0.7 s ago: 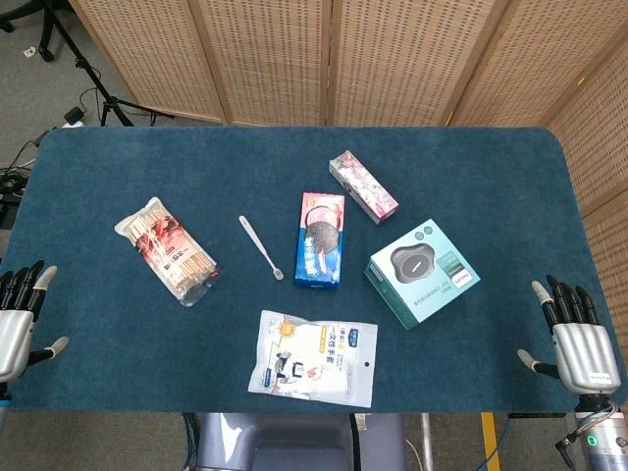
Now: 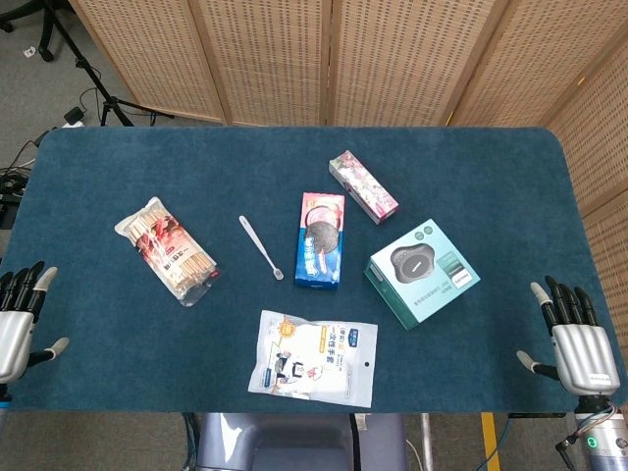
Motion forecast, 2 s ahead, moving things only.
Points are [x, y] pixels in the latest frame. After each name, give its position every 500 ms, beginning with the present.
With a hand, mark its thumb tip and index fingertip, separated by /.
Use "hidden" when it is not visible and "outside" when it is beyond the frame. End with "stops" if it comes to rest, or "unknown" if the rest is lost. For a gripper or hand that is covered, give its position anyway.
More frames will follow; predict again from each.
left hand: [67, 339]/[56, 268] [70, 339]/[60, 268] [71, 330]/[62, 264] [73, 300]/[80, 252] [92, 268]/[116, 237]

